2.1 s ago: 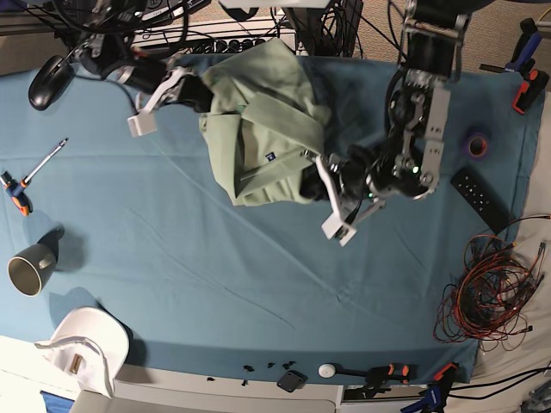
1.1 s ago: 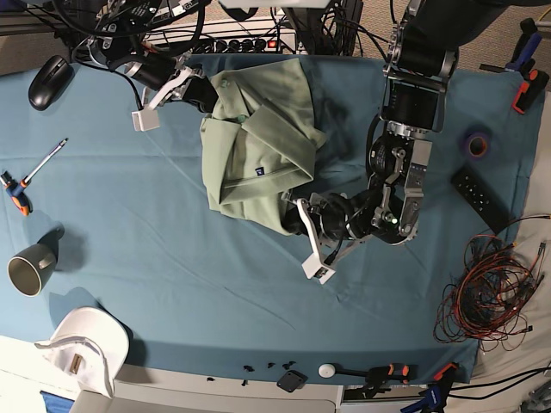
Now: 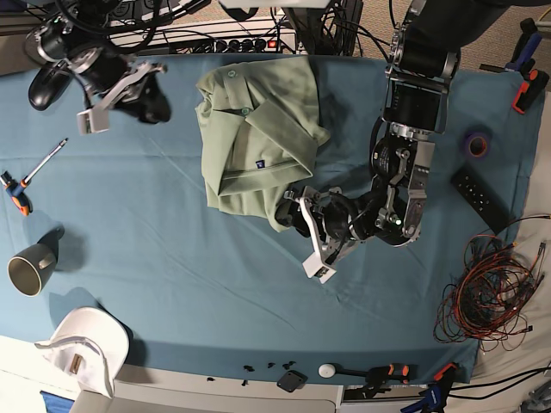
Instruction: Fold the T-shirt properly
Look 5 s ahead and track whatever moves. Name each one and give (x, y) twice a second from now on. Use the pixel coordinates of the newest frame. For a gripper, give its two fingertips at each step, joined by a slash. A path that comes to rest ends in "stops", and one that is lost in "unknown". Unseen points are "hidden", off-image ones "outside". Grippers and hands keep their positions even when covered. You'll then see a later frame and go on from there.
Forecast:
robot's left gripper: (297, 232)/(279, 222) (295, 212)/(278, 202) (312, 226)/(293, 216) (368, 240)/(348, 232) (371, 237)/(351, 229) (363, 229)/(344, 221) (362, 227)/(343, 219) (336, 190)/(321, 180) (337, 176)/(323, 164) (318, 169)/(305, 156) (296, 165)/(293, 162)
robot's right gripper: (170, 111)/(159, 114) (164, 170)/(151, 173) (231, 200)/(222, 204) (232, 199)/(223, 203) (219, 186)/(211, 190) (221, 174)/(214, 177) (217, 184)/(209, 187) (218, 172)/(216, 173) stops

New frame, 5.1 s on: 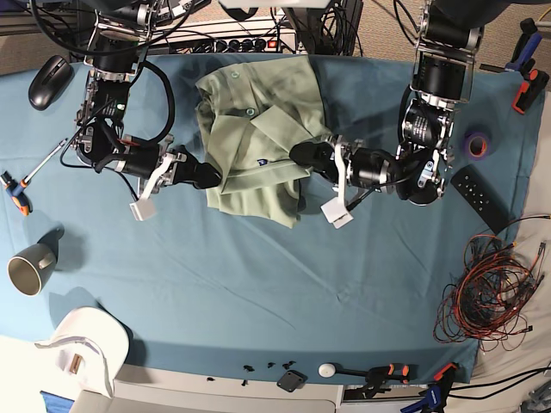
light green polo T-shirt: (261, 138) (256, 143) (251, 148) (251, 151) stops
robot's left gripper: (295, 164)/(293, 162) (276, 188)/(274, 186) (268, 201)/(265, 199) (273, 211)/(271, 209) (277, 211)/(270, 206) (285, 217)/(271, 207) (294, 249)/(284, 244) (283, 202)/(283, 202) (283, 191)/(282, 191) (273, 182)/(272, 182) (282, 190)/(282, 189)
robot's right gripper: (219, 173)/(217, 173) (217, 177)/(216, 178) (204, 198)/(202, 198) (203, 197)/(201, 197) (199, 200)/(197, 201) (190, 213)/(185, 215) (147, 248)/(146, 248) (192, 189)/(192, 189) (257, 131)/(257, 131) (248, 114)/(248, 114) (242, 111)/(242, 111)

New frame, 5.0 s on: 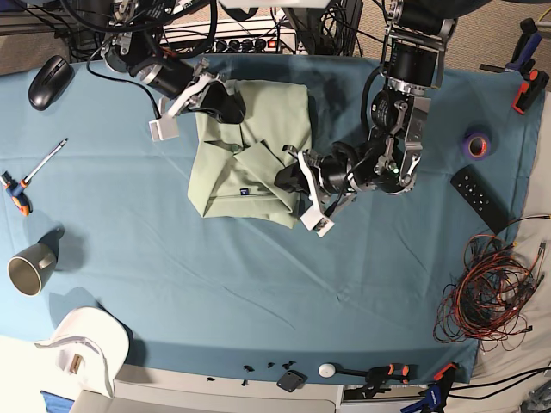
robot's left gripper: (282, 190)/(282, 189) (285, 193)/(285, 192) (286, 193)/(286, 192) (319, 218)/(319, 217) (347, 233)/(347, 232) (349, 232)/(349, 232) (386, 177)/(386, 176) (440, 74)/(440, 74) (411, 7)/(410, 7) outside (419, 42)/(419, 42)
robot's right gripper: (242, 111)/(242, 111) (225, 113)/(225, 113) (225, 95)/(225, 95) (224, 86)/(224, 86) (224, 78)/(224, 78) (217, 74)/(216, 74) (120, 50)/(120, 50) (113, 40)/(113, 40) outside (182, 13)/(182, 12) (169, 47)/(169, 47)

